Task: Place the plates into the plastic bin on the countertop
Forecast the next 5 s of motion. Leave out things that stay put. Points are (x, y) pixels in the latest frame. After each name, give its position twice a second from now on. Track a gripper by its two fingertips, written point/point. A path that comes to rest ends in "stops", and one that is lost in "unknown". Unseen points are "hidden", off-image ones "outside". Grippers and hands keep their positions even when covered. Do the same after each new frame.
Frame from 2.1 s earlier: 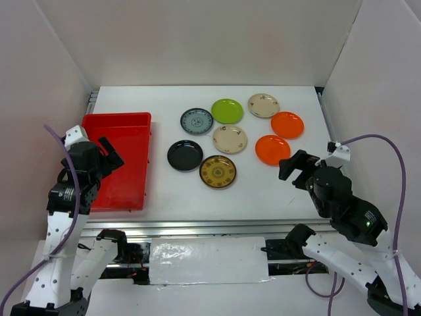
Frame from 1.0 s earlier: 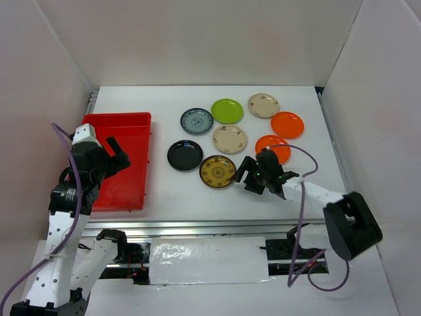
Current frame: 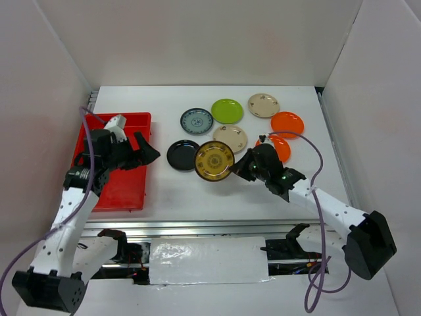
yellow patterned plate: (214, 161) (196, 166) (183, 160) (134, 131) (118, 138) (118, 139) (118, 140) (118, 140) hidden (118, 140) (118, 140)
black plate: (185, 155) (185, 155) (185, 155) (185, 155) (185, 155) (185, 155) (186, 155) (186, 153) (169, 145) (128, 133) (120, 135)
robot's left gripper: (141, 158)/(159, 153) (168, 160)/(181, 157) (170, 157)/(170, 157) (101, 136)/(101, 136) (104, 144)/(104, 144) (96, 143)/(107, 126) (106, 151)/(123, 135) (156, 150)/(173, 144) (170, 149)/(170, 149) (125, 138)/(125, 138) (107, 140)/(107, 140)
robot's right gripper: (232, 168)/(232, 168) (215, 170)/(215, 170) (203, 161)/(214, 166) (212, 152)/(226, 160) (209, 161)/(224, 168) (196, 154)/(211, 161) (198, 157)/(200, 158) (202, 150)/(202, 150) (204, 156)/(204, 156) (211, 148)/(225, 158) (220, 150)/(234, 160)

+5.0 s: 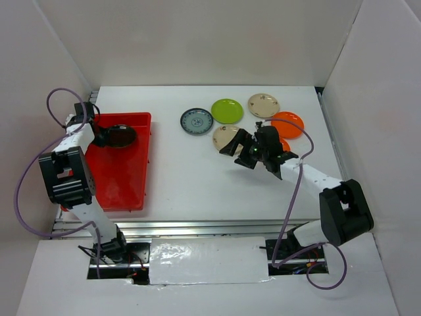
cream plate: (230, 139) (230, 139) (227, 139) (212, 143) (200, 148) (177, 140) (121, 134) stops
orange plate: (273, 150) (273, 150) (273, 150) (273, 150) (273, 150) (273, 150) (273, 150) (273, 150) (273, 150) (272, 150) (254, 149)
robot's left gripper: (105, 143)/(107, 139) (103, 139)/(114, 121) (108, 143)/(125, 127) (142, 141)/(160, 132) (177, 148)/(191, 143) (158, 137)/(158, 137) (104, 133)/(104, 133) (99, 146)/(107, 127) (124, 136)/(142, 123) (132, 146)/(152, 137) (149, 151)/(168, 144)
robot's right gripper: (221, 151)/(235, 160) (231, 151)/(245, 164) (237, 150)/(239, 152) (233, 153)/(233, 153) (213, 150)/(214, 150) (219, 145)/(233, 154) (239, 153)/(253, 164) (249, 152)/(262, 164) (282, 161)/(291, 179) (281, 162)/(282, 165) (267, 159)/(267, 159)

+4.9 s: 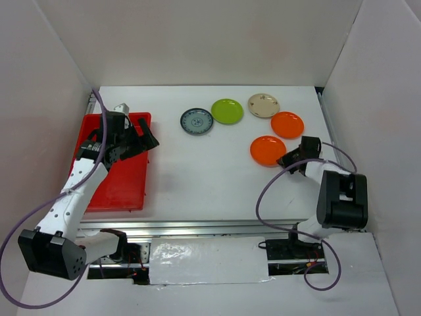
orange plate: (268, 150) (219, 146) (198, 148) (122, 124) (116, 128) (119, 136) (119, 136) (119, 136) hidden (119, 136) (119, 136)
orange plate: (287, 125) (287, 125) (287, 125) (287, 125) (287, 125) (287, 125) (286, 124) (269, 126) (230, 129) (201, 133) (133, 125)
robot's left gripper: (138, 151)/(158, 143) (180, 153)/(196, 148) (194, 145)/(194, 145) (104, 132)/(104, 132) (100, 144)/(107, 126) (104, 129)/(121, 112) (116, 146)/(133, 133) (114, 144)/(131, 131) (173, 134)/(187, 128) (189, 131)/(191, 131) (109, 127)/(109, 127)
robot's right gripper: (278, 161)/(278, 161) (234, 152)/(234, 152) (224, 153)/(227, 155) (238, 145)/(248, 157) (251, 143)/(260, 157) (295, 131)/(302, 149) (296, 129)/(299, 138) (294, 136)/(294, 136) (245, 132)/(245, 132) (221, 138)/(221, 138) (224, 134)/(236, 145)

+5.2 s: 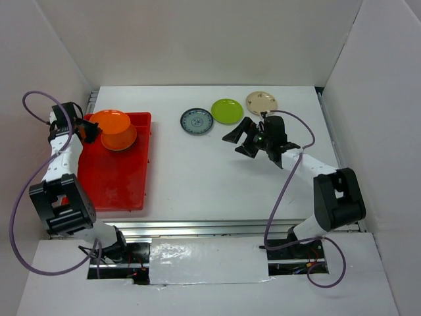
orange plate: (110, 122) (118, 134) stops
blue patterned plate: (197, 121) (197, 121) (197, 121) (192, 123) (183, 127) (177, 125) (154, 129) (111, 131) (116, 136) stops
robot's left gripper: (100, 130)/(100, 130) (98, 144)/(106, 125) (90, 131)/(106, 115) (98, 145)/(116, 131) (125, 138)/(142, 128) (147, 137)/(160, 129) (152, 127)/(153, 127) (102, 133)/(102, 132) (99, 138)/(111, 119) (108, 137)/(125, 123) (107, 144)/(126, 131)
robot's right gripper: (224, 138)/(236, 148) (223, 134)/(235, 145) (207, 119)/(218, 130) (208, 126)/(209, 128) (203, 131)/(203, 131) (194, 135)/(194, 135) (185, 128)/(197, 138) (209, 136)/(222, 146) (218, 128)/(232, 139) (236, 116)/(247, 130) (237, 118)/(237, 118)

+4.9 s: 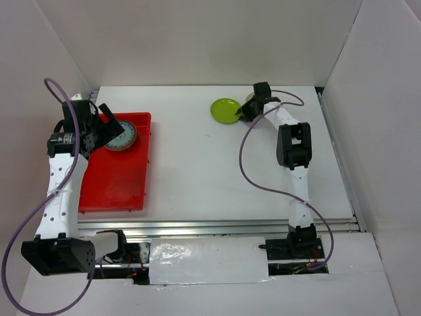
green plate: (226, 111) (215, 121) (193, 137) (174, 130) (119, 128) (117, 134) (117, 134) (117, 134) (117, 134) hidden hidden
cream plate: (262, 103) (262, 103) (262, 103) (262, 103) (262, 103) (262, 103) (262, 103) (260, 101) (238, 112) (208, 119) (180, 128)
robot's left gripper: (102, 142)/(122, 128) (149, 136)/(167, 129) (176, 135)/(181, 133) (156, 126)/(157, 126) (105, 134)/(105, 133) (94, 146)/(105, 127) (105, 150)/(122, 135) (110, 151)/(127, 137) (157, 128)/(174, 121) (182, 128)/(196, 122) (174, 123)/(174, 123)
robot's right gripper: (237, 115)/(239, 119) (232, 127)/(232, 127) (211, 141)/(211, 141) (210, 130)/(222, 139) (230, 133)/(243, 143) (249, 115)/(262, 128) (273, 105)/(281, 120) (270, 111)/(270, 111) (237, 112)/(237, 112) (226, 129)/(226, 129) (212, 125)/(226, 133)

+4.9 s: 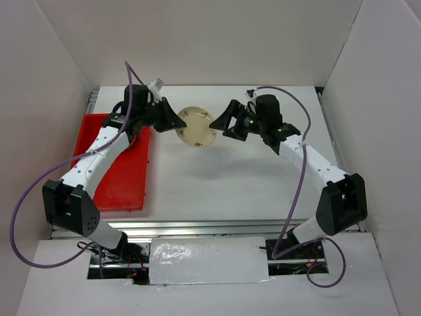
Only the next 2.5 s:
cream plate: (196, 126) (111, 135) (114, 137) (117, 133) stops
robot's left gripper: (184, 124)/(184, 124) (101, 140)/(101, 140) (100, 146)/(107, 127) (110, 144)/(125, 130) (107, 146)/(132, 136) (84, 180)/(110, 169)
robot's right gripper: (211, 126)/(223, 133) (224, 141)/(239, 149) (227, 140)/(242, 146) (246, 144)/(266, 148) (284, 153)/(306, 157) (301, 171)/(326, 175)

